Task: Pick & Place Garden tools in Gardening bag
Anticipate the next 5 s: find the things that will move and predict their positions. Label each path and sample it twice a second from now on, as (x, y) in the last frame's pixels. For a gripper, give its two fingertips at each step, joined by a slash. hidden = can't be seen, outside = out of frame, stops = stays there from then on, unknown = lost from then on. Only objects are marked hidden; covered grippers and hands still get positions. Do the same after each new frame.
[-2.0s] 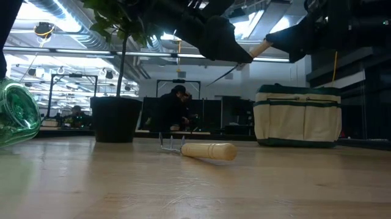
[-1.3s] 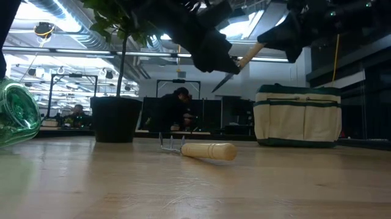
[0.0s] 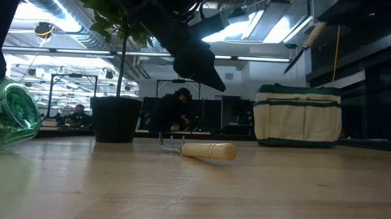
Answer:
wooden-handled trowel: (307, 44) (312, 43) (317, 43) (324, 49) (324, 52) (309, 58) (305, 63) (307, 81) hidden hidden hidden
robot's right gripper: (323, 20)/(323, 23) (329, 14)/(330, 17) (331, 16)/(332, 19) (340, 22)/(340, 26) (338, 29)/(338, 33) (323, 34)/(324, 38) (320, 40)/(322, 43) (319, 56)/(323, 60) (315, 52)/(322, 61) (312, 39)/(310, 56) (305, 32)/(298, 50)

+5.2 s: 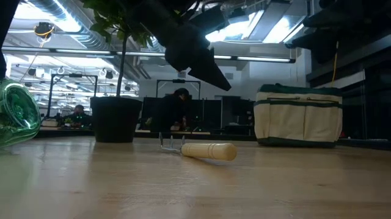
wooden-handled hand rake: (200, 150) (200, 150) (200, 150) (200, 150) (199, 150) (211, 141) (225, 130) (228, 105) (243, 70) (246, 62) (245, 61)
robot's left gripper: (227, 87)/(228, 89) (231, 81)/(231, 81) (199, 99)/(187, 99) (193, 113)/(178, 117) (200, 152)/(182, 157) (208, 163)/(196, 168) (232, 148)/(228, 152) (241, 107)/(241, 111) (251, 66)/(254, 68) (264, 52)/(266, 53) (261, 50)/(264, 51)
robot's right gripper: (306, 23)/(295, 42) (307, 15)/(290, 35) outside/(317, 1) outside outside outside (325, 16)/(297, 37) (300, 31)/(284, 44) (285, 41)/(278, 49) (277, 40)/(273, 49) (271, 38)/(268, 45)

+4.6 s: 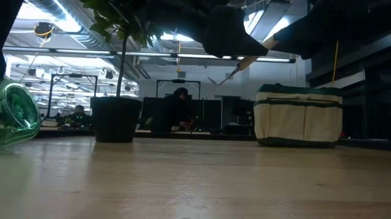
wooden-handled hand rake: (246, 61) (244, 61) (244, 61) (243, 63) (251, 56) (261, 46) (277, 26) (290, 25) (296, 32) (306, 37) (320, 46)
robot's left gripper: (264, 50)/(267, 51) (261, 50)/(264, 51) (261, 50)/(264, 51) (258, 52)/(261, 53) (254, 57)/(260, 59) (242, 52)/(246, 54) (240, 58)/(243, 60) stops
robot's right gripper: (275, 36)/(271, 46) (270, 39)/(268, 45) (269, 34)/(267, 39) (264, 38)/(264, 41) (269, 26)/(267, 30) (288, 19)/(286, 24) (301, 0)/(298, 6) outside/(312, 4) (317, 5)/(316, 9) (327, 2)/(326, 7) (339, 15)/(337, 20)

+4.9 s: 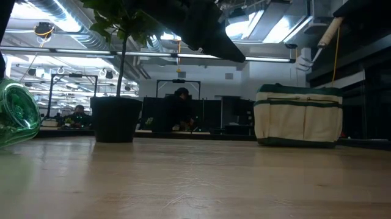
wooden-handled hand rake: (321, 44) (317, 53) (312, 61) (309, 72) (306, 85) (307, 87) (308, 87) hidden hidden hidden hidden
robot's left gripper: (239, 59)/(243, 60) (239, 59)/(243, 60) (240, 58)/(244, 59) (240, 58)/(244, 59) (240, 58)/(243, 59) (240, 58)/(243, 59) (240, 58)/(243, 59) (240, 58)/(243, 59) (238, 61)/(242, 61) (234, 51)/(239, 51) (167, 40)/(165, 32)
robot's right gripper: (340, 14)/(338, 19) (330, 21)/(330, 25) (328, 33)/(329, 36) (326, 50)/(329, 52) (320, 61)/(323, 63) (316, 65)/(320, 68) (314, 62)/(318, 65) (310, 59)/(318, 67) (319, 24)/(308, 38) (352, 4)/(325, 21) (352, 4)/(325, 21)

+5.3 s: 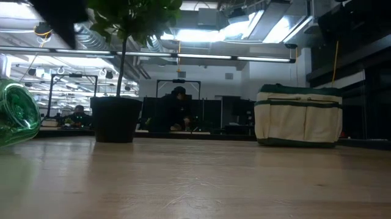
green spray bottle: (12, 113) (12, 113) (12, 113) (12, 113) (13, 113) (15, 113) (37, 110) (105, 87) (177, 38) (208, 13) (234, 8)
robot's left gripper: (73, 47)/(62, 35) outside outside outside outside outside outside (110, 116)/(101, 120) (191, 56)/(191, 53) (213, 16)/(214, 9) outside
robot's right gripper: (352, 4)/(325, 21) (352, 4)/(325, 21) (352, 4)/(325, 22) (352, 4)/(325, 22) (352, 4)/(325, 21) (352, 4)/(325, 21) (352, 4)/(325, 21) (352, 4)/(325, 22) (352, 4)/(325, 22) (352, 2)/(325, 20) outside/(317, 16)

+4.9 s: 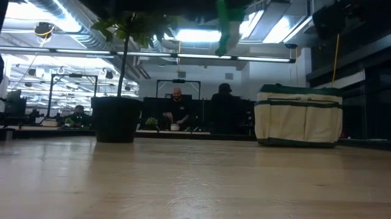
green spray bottle: (232, 9) (243, 2) (242, 2) (240, 2) (241, 1) hidden hidden hidden hidden (310, 1) (307, 3)
robot's left gripper: (247, 4)/outside outside outside outside outside outside outside outside outside (249, 3)/outside (242, 14)/(247, 10)
robot's right gripper: outside/(319, 13) (317, 14)/(298, 32) (267, 14)/(259, 27) (256, 10)/(248, 27) outside/(249, 12) outside outside outside outside outside outside/(313, 2)

